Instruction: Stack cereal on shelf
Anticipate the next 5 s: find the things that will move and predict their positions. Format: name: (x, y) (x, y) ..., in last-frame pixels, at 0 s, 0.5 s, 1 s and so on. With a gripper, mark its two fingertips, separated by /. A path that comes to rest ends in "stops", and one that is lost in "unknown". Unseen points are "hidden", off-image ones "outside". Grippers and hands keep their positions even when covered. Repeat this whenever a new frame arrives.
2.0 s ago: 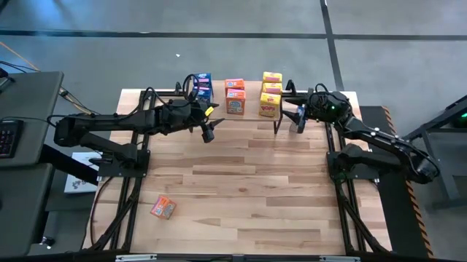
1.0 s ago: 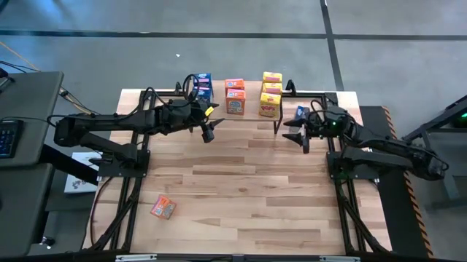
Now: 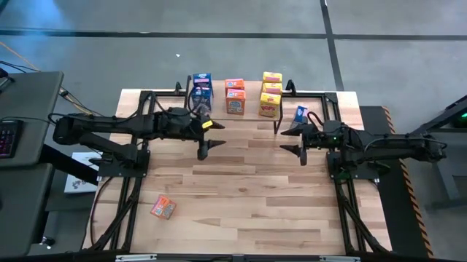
robot's left gripper: (224, 128)/(226, 141) (228, 122)/(229, 137) (220, 137)/(222, 149) (208, 144)/(211, 158) (196, 152)/(202, 163) (181, 177)/(189, 186) (169, 187)/(179, 193) (153, 193)/(166, 198) (156, 198)/(168, 204) stops

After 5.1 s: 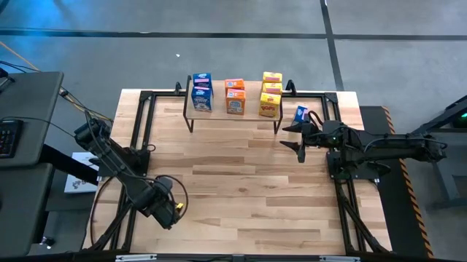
orange cereal box: hidden hidden hidden hidden (204, 175) (216, 167) (228, 161) (235, 160) stops
robot's left gripper: (154, 202)/(165, 207) (160, 208)/(169, 213) (161, 208)/(168, 214) (173, 197)/(178, 203) (190, 177)/(193, 184) (205, 162)/(206, 169) (220, 155)/(221, 162) (227, 154)/(226, 162) (224, 156)/(224, 163) stops
robot's right gripper: (280, 141)/(282, 130) (280, 141)/(282, 130) (280, 141)/(282, 130) (279, 140)/(282, 129) (279, 147)/(280, 136) (274, 157)/(273, 146) (265, 164)/(264, 152) (254, 164)/(253, 152) (241, 163)/(241, 150) (232, 168)/(231, 156) (230, 166)/(230, 154)

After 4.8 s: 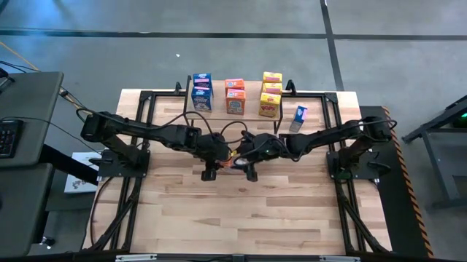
orange cereal box: (233, 160) (233, 160) (233, 159) (233, 159) (233, 158) (233, 158) (238, 153) (242, 149) (246, 144) stops
robot's left gripper: (224, 159)/(223, 166) (225, 159)/(225, 166) (226, 159)/(226, 166) (228, 158)/(227, 165) (230, 157)/(230, 164) (231, 155)/(231, 165) (230, 153)/(230, 166) (220, 142)/(220, 156) (207, 132)/(208, 146) (204, 137)/(207, 150) (200, 139)/(202, 152)
robot's right gripper: (231, 167)/(230, 155) (230, 166)/(230, 154) (231, 166)/(231, 155) (231, 164)/(231, 157) (231, 164)/(231, 157) (231, 164)/(231, 157) (231, 163)/(231, 156) (237, 159)/(237, 151) (245, 147)/(246, 139) (249, 150)/(250, 142) (251, 147)/(251, 139)

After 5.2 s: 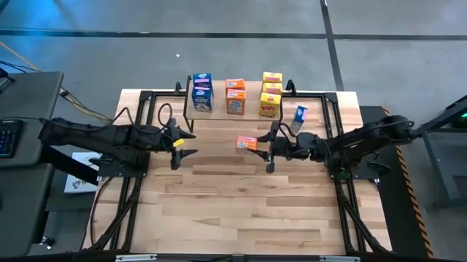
orange cereal box: (247, 146) (242, 136) (241, 131) (240, 126) (239, 121) (239, 120) (239, 119) (233, 124) (230, 119) (231, 117) (232, 114)
robot's right gripper: (248, 148)/(249, 139) (243, 139)/(246, 131) (239, 128)/(243, 121) (240, 121)/(243, 115) (239, 122)/(242, 115) (239, 121)/(242, 114) (239, 120)/(242, 114) (234, 124)/(236, 117) (227, 119)/(231, 113) (231, 118)/(235, 112) (232, 115)/(237, 110)

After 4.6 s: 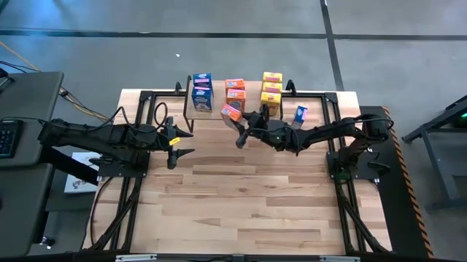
orange cereal box: (231, 117) (232, 114) (232, 112) (232, 112) (231, 111) (231, 112) (231, 111) (229, 110) (228, 109) stops
robot's right gripper: (231, 118)/(235, 112) (232, 114)/(237, 108) (233, 111)/(237, 106) (232, 110)/(237, 105) (232, 111)/(236, 105) (231, 112)/(235, 106) (230, 112)/(235, 107) (228, 113)/(233, 107) (226, 110)/(232, 105) stops

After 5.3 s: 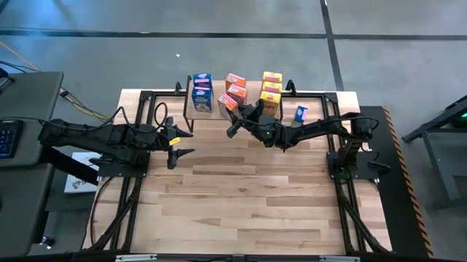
robot's right gripper: (227, 108)/(232, 103) (226, 107)/(234, 101) (226, 109)/(234, 103) (228, 109)/(236, 103) (229, 111)/(237, 105) (232, 112)/(241, 107) (225, 123)/(233, 116) (218, 127)/(225, 120) (220, 123)/(228, 116) (223, 120)/(231, 114) (225, 119)/(234, 113)

